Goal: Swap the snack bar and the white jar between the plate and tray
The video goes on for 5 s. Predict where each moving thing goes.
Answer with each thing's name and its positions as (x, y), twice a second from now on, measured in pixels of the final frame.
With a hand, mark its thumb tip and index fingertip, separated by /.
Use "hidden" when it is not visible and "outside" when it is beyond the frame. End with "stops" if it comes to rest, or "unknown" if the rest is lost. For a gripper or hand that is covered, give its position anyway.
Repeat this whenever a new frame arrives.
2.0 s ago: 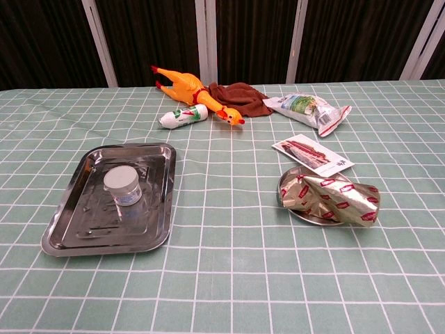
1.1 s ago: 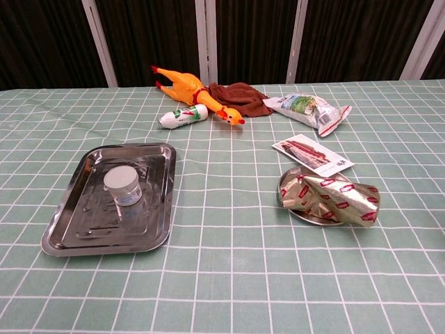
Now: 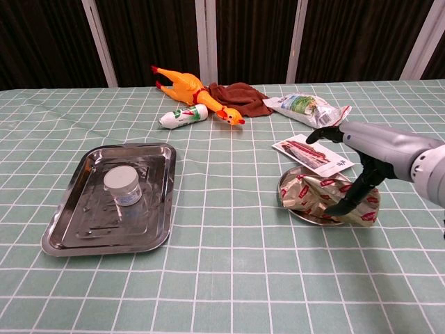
gold foil snack bar: (330, 200) (330, 200) (331, 198) (326, 191) (279, 146) (231, 140) (211, 157) stops
right robot hand: (325, 212)/(307, 142) (326, 218)/(311, 161) (330, 212)/(325, 177) (323, 197)/(324, 170) (276, 151)/(279, 123) (229, 146)/(232, 120) (211, 162)/(212, 141) (211, 161)/(201, 127) (272, 140)/(256, 89) outside outside

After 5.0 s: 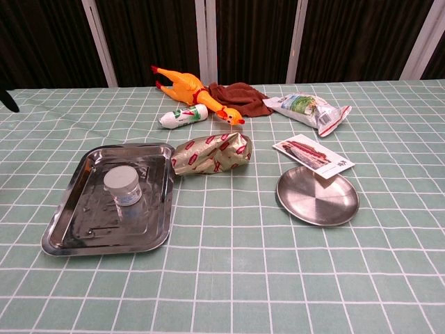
small white jar: (123, 186) (123, 186) (123, 186) (122, 184) (90, 188) (90, 189) (89, 189) (88, 187) (95, 176) (133, 163) (202, 178)
left robot hand: (0, 160)/(17, 111) (54, 195)/(84, 147) (92, 195)/(114, 157) (107, 197)/(127, 165) (115, 200)/(134, 170) (103, 200)/(126, 166) (84, 204)/(108, 172) (84, 200)/(105, 175) (92, 186)/(111, 162) (129, 174)/(147, 146) (200, 191)/(219, 163)

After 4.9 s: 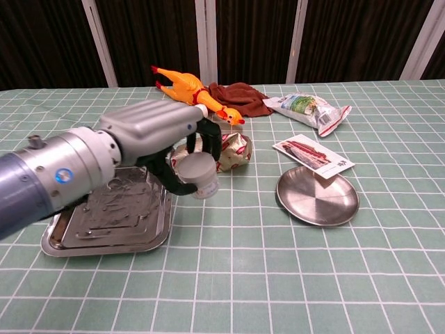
gold foil snack bar: (211, 154) (211, 154) (211, 154) (211, 154) (211, 154) (211, 154) (211, 154) (215, 156) (230, 140) (123, 116) (99, 142)
small white jar: (198, 175) (215, 188) (228, 197) (235, 204) stops
left robot hand: (196, 189)/(216, 160) (213, 200)/(231, 173) (224, 207)/(241, 179) (218, 204)/(239, 170) (206, 183)/(228, 143) (195, 161)/(214, 120) (196, 166)/(211, 128) (204, 169)/(216, 142) (220, 151)/(230, 126) (110, 129)/(126, 101) (86, 154)/(106, 127)

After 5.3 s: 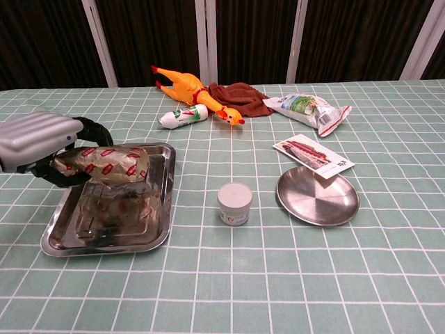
gold foil snack bar: (102, 165) (101, 189) stops
small white jar: (235, 204) (235, 204) (235, 204) (235, 204) (235, 204) (235, 204) (235, 204) (235, 204) (236, 199) (249, 173) (311, 156)
left robot hand: (90, 177)/(111, 151) (81, 195)/(107, 166) (48, 143)/(72, 102) outside outside outside outside outside outside outside outside
right robot hand: outside outside outside (414, 179)/(371, 103) (278, 219)/(240, 153) (242, 223)/(214, 165) (233, 221)/(213, 177) (228, 219)/(215, 189) (228, 209)/(220, 184) (242, 183)/(234, 158) (305, 164)/(296, 141)

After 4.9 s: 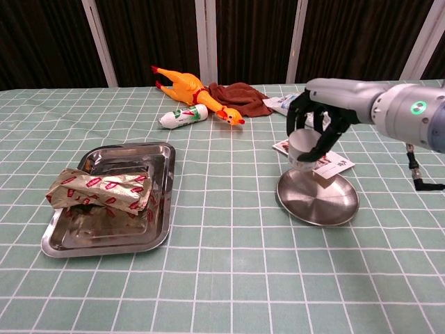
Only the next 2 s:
small white jar: (305, 150) (336, 181) (334, 185) stops
right robot hand: (298, 159)/(290, 135) (333, 188)/(323, 166) (359, 179)/(335, 124) (444, 115)/(431, 45) outside

